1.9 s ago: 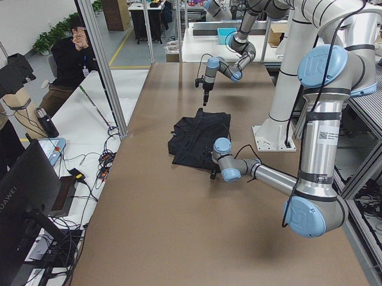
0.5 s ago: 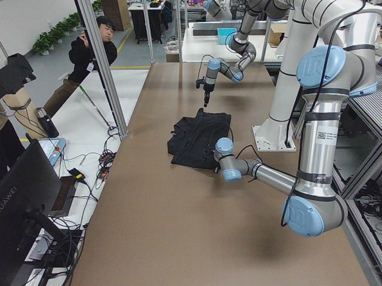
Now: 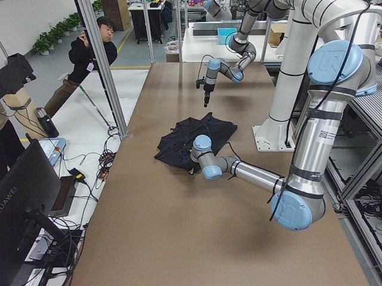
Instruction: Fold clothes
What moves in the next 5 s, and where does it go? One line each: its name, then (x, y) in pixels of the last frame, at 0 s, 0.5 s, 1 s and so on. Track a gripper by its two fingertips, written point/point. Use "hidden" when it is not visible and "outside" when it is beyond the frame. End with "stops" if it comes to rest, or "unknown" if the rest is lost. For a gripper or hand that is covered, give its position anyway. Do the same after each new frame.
black shirt: (196, 142) (189, 141) (182, 140) (178, 141) (177, 142) (177, 142) (177, 142) (177, 142) (178, 142) (178, 141) (185, 138)
left gripper: (190, 174)/(192, 175) (169, 163)/(171, 164) (149, 152)/(150, 153) (134, 151)/(136, 153) (128, 156)/(131, 159) (129, 156)/(132, 160) stops
right gripper: (205, 107)/(207, 107) (205, 107)/(207, 107) (205, 107)/(207, 107) (204, 108)/(206, 108) (199, 112)/(201, 112) (198, 117)/(201, 119) (199, 121)/(204, 123) (199, 122)/(202, 124) (199, 122)/(201, 123) (201, 120)/(202, 121) (208, 116)/(209, 117)

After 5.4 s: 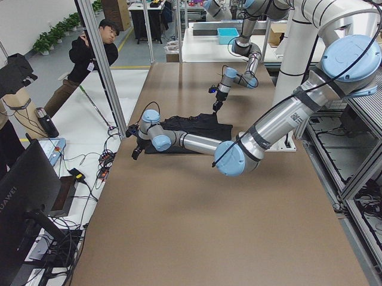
left gripper: (132, 157)/(135, 160) (133, 157)/(136, 160) (134, 158)/(138, 162) (136, 160)/(140, 163) (137, 160)/(141, 163) stops
right gripper: (213, 113)/(215, 114) (211, 114)/(213, 115) (204, 118)/(207, 119) (199, 123)/(201, 123) (199, 126)/(201, 126) (199, 129)/(201, 129) (201, 126)/(203, 126) (205, 122)/(206, 122) (206, 121)/(208, 121) (210, 123)/(212, 123) (218, 126)/(222, 126)

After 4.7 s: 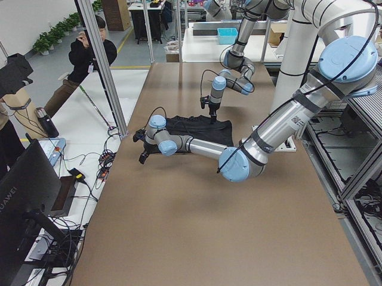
right gripper: (211, 124)/(214, 124) (222, 126)/(225, 127) (224, 127)/(228, 128) (225, 128)/(228, 127) (225, 127)/(227, 127) (225, 124)/(227, 124) (226, 117)/(228, 117) (223, 118)/(225, 117) (218, 121)/(222, 120) (215, 121)/(219, 120) (213, 120)/(217, 118)

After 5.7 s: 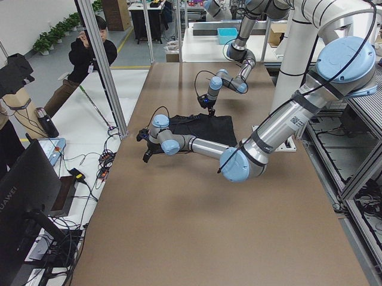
left gripper: (143, 160)/(146, 163) (143, 160)/(147, 164) (143, 160)/(147, 164) (143, 160)/(147, 164) (143, 160)/(147, 164) (143, 160)/(147, 163) (143, 160)/(147, 163) (162, 156)/(166, 159) (181, 153)/(186, 155) (199, 150)/(203, 152) (214, 146)/(217, 150)
right gripper: (210, 117)/(213, 117) (204, 121)/(207, 120) (197, 125)/(201, 123) (188, 122)/(191, 121) (182, 118)/(185, 118) (178, 115)/(181, 115) (174, 113)/(176, 113) (180, 113)/(182, 113) (185, 113)/(188, 114) (189, 113)/(191, 114) (190, 113)/(192, 114)

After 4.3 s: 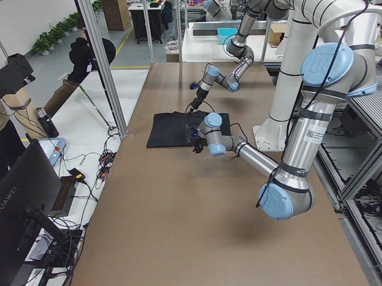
left gripper: (193, 151)/(198, 153) (208, 148)/(212, 151) (223, 144)/(226, 148) (233, 143)/(235, 147) (232, 145)/(235, 148) (231, 145)/(234, 147) (230, 144)/(233, 146) (229, 143)/(231, 144) stops
right gripper: (189, 113)/(191, 114) (190, 113)/(192, 114) (190, 113)/(193, 114) (191, 113)/(193, 114) (191, 113)/(193, 114) (191, 113)/(193, 114) (191, 113)/(193, 114) (192, 113)/(194, 114) (194, 112)/(196, 113) (196, 111)/(198, 112) (201, 112)/(203, 113)

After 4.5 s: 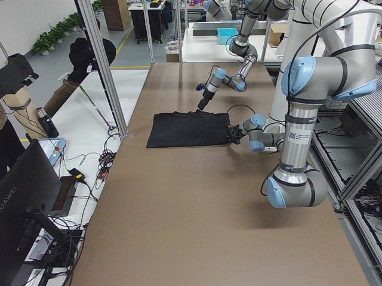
right gripper: (196, 111)/(198, 112) (201, 113)/(203, 113) (206, 114)/(208, 114) (211, 115)/(213, 115) (212, 115)/(214, 116) (213, 115)/(215, 115) (214, 114)/(215, 114) (214, 112)/(216, 113) (213, 113)/(214, 113) (211, 113)/(212, 114) (210, 114)/(212, 116)

